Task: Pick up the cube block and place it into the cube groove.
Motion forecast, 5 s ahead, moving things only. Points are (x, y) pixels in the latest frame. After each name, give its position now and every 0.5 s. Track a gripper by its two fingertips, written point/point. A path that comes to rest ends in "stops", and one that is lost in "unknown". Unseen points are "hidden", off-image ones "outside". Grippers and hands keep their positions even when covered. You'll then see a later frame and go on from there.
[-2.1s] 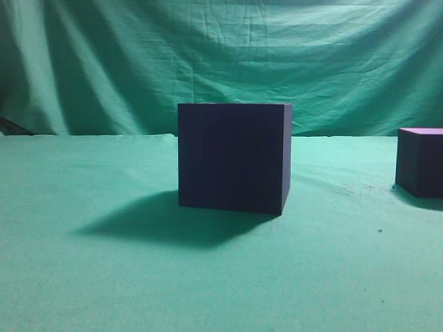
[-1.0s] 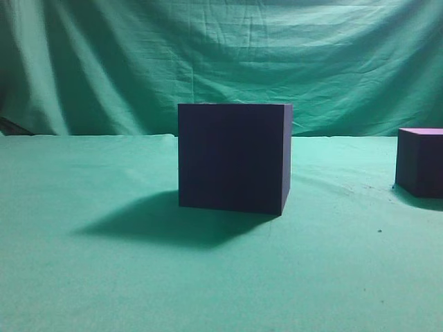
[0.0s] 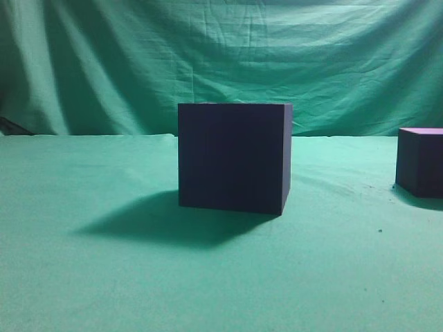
small purple cube: (431, 162) (431, 162) (431, 162) (431, 162) (431, 162) (431, 162) (430, 162) (422, 143) (363, 71) (277, 27) (258, 28)
robot gripper: outside outside outside outside outside outside (407, 115)/(442, 114) (400, 138)/(442, 135) (332, 65)/(402, 59) (240, 8)/(323, 10) (220, 2)/(305, 13)

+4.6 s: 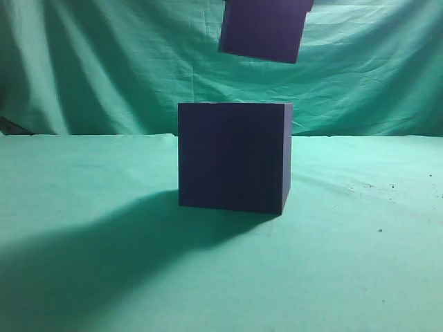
small purple cube: (264, 26) (256, 28) (250, 32) (243, 40) (233, 54) (237, 73) (242, 92) (247, 109) hidden hidden hidden
robot gripper: (226, 2)/(309, 12) (218, 2)/(304, 13) (212, 3)/(301, 17) (204, 13)/(294, 27) (195, 38)/(279, 47) (199, 59)/(282, 66) (204, 80)/(288, 84) (208, 99)/(292, 101) outside outside outside

